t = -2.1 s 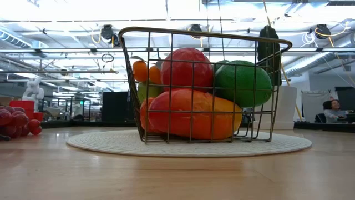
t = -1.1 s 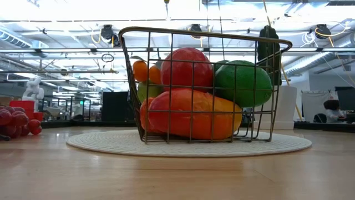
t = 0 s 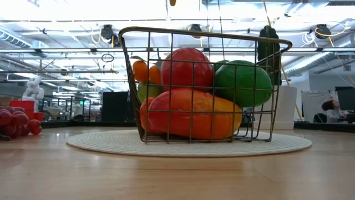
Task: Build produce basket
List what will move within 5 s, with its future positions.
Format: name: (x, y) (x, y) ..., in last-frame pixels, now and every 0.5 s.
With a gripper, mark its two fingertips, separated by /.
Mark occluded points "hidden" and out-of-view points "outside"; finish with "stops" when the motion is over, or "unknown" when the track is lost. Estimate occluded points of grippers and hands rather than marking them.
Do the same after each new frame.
yellow banana: (172, 1) (186, 0) (227, 5) (228, 20) (224, 39) (213, 43) (204, 51) stops
red-orange mango: (194, 114) (194, 114) (194, 114) (191, 113) (180, 110) stops
green avocado: (243, 84) (243, 84) (243, 84) (243, 87) (241, 98) stops
robot's left gripper: outside outside outside outside outside outside outside (156, 10)/outside (154, 13)/outside (157, 7)/outside outside
robot's right gripper: outside outside outside (191, 4)/(197, 19) (188, 24)/(196, 39) (192, 12)/(204, 36) (205, 29)/(211, 45) (217, 58)/(213, 57) (224, 90)/(218, 88) (232, 117)/(223, 113) (229, 119)/(219, 114)

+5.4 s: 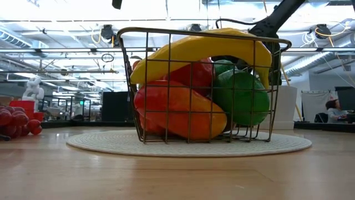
green cucumber: hidden hidden hidden (229, 63) (233, 30) hidden hidden hidden hidden hidden (209, 28)
robot's right gripper: (222, 116)/(214, 110) (221, 125)/(215, 121) (217, 114)/(214, 112) (208, 69)/(207, 69) (214, 9)/(215, 17) outside outside outside outside outside (177, 17)/(181, 30)

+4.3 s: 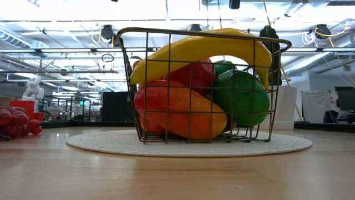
green cucumber: hidden hidden (209, 36) (211, 53) (216, 60) stops
robot's left gripper: outside outside outside outside (74, 42)/(87, 26) (18, 62)/(49, 52) (14, 118)/(48, 114) outside/(34, 140) outside/(12, 140) outside/(14, 139) outside/(29, 128)
robot's right gripper: outside (181, 5)/(184, 18) (174, 38)/(179, 50) (173, 36)/(181, 55) (186, 12)/(193, 36) (196, 18)/(201, 38) (201, 16)/(203, 36) (207, 7)/(206, 30) (211, 7)/(209, 31) stops

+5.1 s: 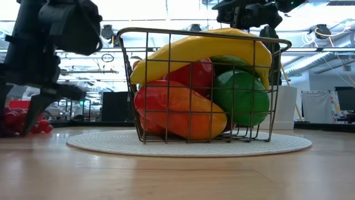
bunch of red grapes: (21, 122) (21, 122) (21, 122) (21, 122) (21, 122) (21, 122) (21, 122) (20, 122) (25, 122) (30, 122) (30, 122)
robot's left gripper: outside/(24, 131) outside/(18, 140) (13, 140)/(14, 140) (38, 113)/(38, 113) (27, 121)/(31, 121) (18, 126)/(32, 126) (9, 104)/(18, 107) (14, 107)/(28, 111) (35, 124)/(49, 125) (37, 103)/(50, 103) (2, 113)/(9, 114)
robot's right gripper: (212, 9)/(211, 33) (213, 11)/(212, 35) (215, 13)/(214, 37) (215, 14)/(213, 38) (213, 16)/(213, 39) (215, 11)/(213, 36) (212, 15)/(212, 38) (213, 15)/(212, 39) (216, 15)/(215, 39) (218, 17)/(217, 41) (223, 22)/(221, 45)

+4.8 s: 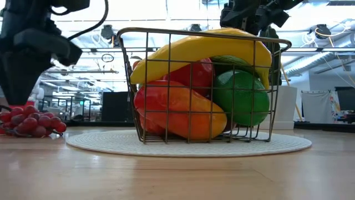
bunch of red grapes: (30, 122) (30, 122) (33, 122) (36, 122) (73, 104) (73, 47) (149, 4) hidden hidden hidden hidden
robot's left gripper: (16, 104)/(23, 105) outside/(6, 126) (7, 130)/(10, 135) (12, 143)/(11, 144) (76, 71)/(76, 71) (86, 3)/(86, 3) outside outside outside stops
robot's right gripper: (223, 22)/(221, 45) (224, 22)/(222, 46) (223, 23)/(222, 46) (216, 21)/(217, 44) (197, 1)/(201, 27) (194, 2)/(199, 26) (194, 4)/(200, 29) outside/(200, 10) outside outside outside

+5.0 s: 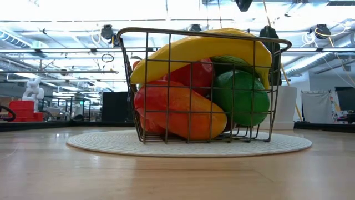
bunch of red grapes: hidden hidden hidden hidden hidden hidden hidden hidden (201, 13) (211, 36) (210, 37)
robot's left gripper: outside outside outside outside outside outside outside outside outside (208, 3)/(209, 2) (208, 8)/(209, 8)

